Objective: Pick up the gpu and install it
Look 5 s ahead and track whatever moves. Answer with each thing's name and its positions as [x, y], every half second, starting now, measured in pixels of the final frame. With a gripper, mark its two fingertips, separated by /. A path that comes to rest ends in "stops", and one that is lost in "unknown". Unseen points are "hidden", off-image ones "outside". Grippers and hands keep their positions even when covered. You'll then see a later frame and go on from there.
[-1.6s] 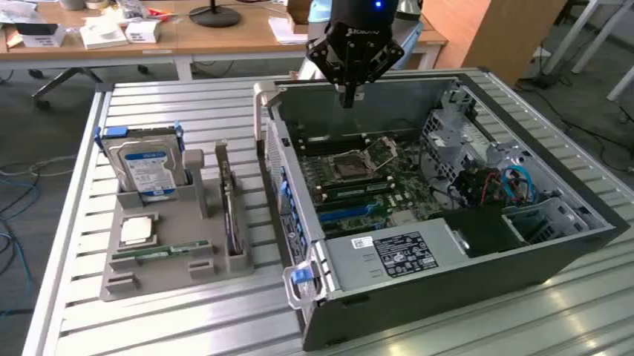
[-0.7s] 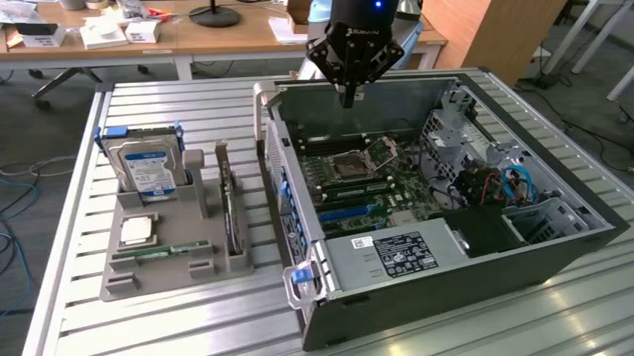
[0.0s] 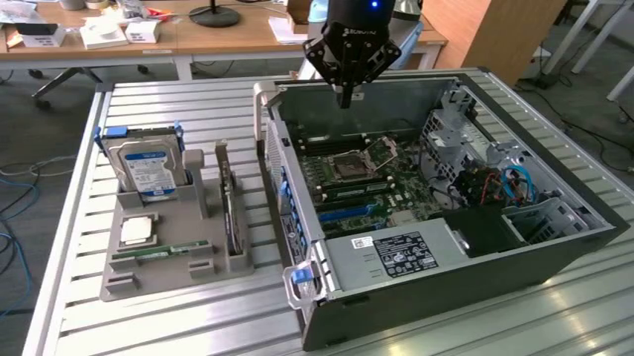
gripper: [343, 104]/[343, 104] [338, 105]/[338, 105] [331, 106]/[330, 106] [323, 107]/[322, 107] [313, 108]/[313, 108] [303, 109]/[302, 109] [293, 110]/[292, 110] [284, 111]/[283, 111] [275, 112]/[274, 112] [266, 113]/[265, 113] [255, 114]/[254, 114]

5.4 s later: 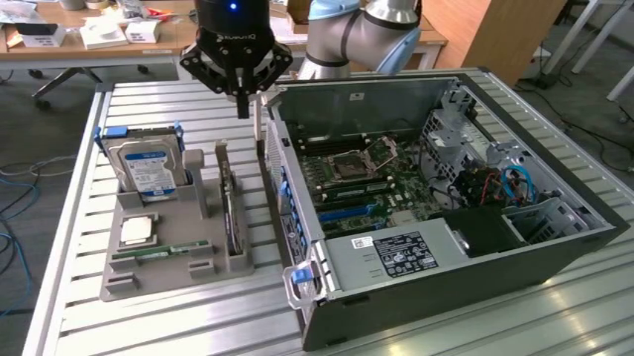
gripper: [246, 115]/[245, 115] [234, 116]/[234, 116] [225, 117]/[224, 117] [216, 119]/[216, 119] [214, 119]/[214, 119] [214, 119]/[213, 119] [212, 122]/[212, 122] [212, 126]/[211, 126] [212, 132]/[212, 132] [213, 138]/[213, 138] [213, 141]/[213, 141]

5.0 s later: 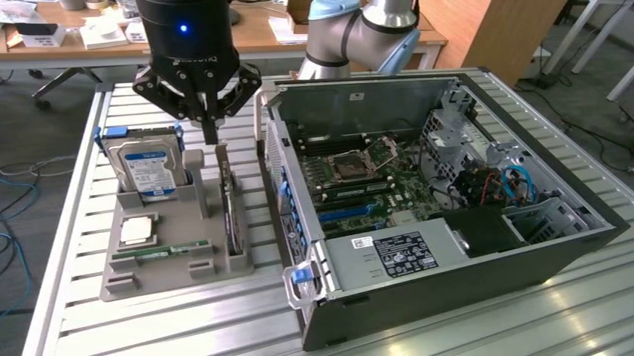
gripper: [213, 141]/[213, 141] [213, 142]/[213, 142] [213, 142]/[213, 142] [213, 142]/[213, 142] [219, 141]/[208, 142] [224, 141]/[202, 142] [227, 142]/[200, 145] [227, 148]/[201, 150] [228, 153]/[202, 155] [229, 158]/[203, 160] [229, 163]/[204, 165]

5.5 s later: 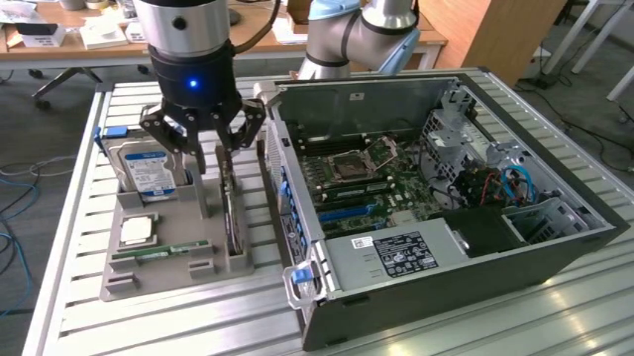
gripper: [230, 167]/[206, 170] [231, 172]/[207, 174] [232, 176]/[208, 179] [232, 181]/[209, 183] [233, 185]/[210, 187] [234, 189]/[211, 191] [234, 192]/[212, 195] [234, 192]/[212, 195] [237, 191]/[209, 195] [237, 194]/[210, 198] [238, 198]/[211, 201]

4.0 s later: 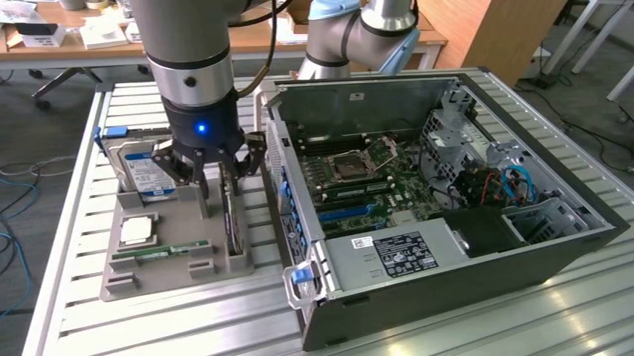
gripper: [237, 191]/[209, 195] [237, 194]/[210, 198] [238, 198]/[211, 201] [238, 201]/[212, 205] [240, 201]/[214, 205] [240, 203]/[214, 206] [241, 206]/[215, 210] stops

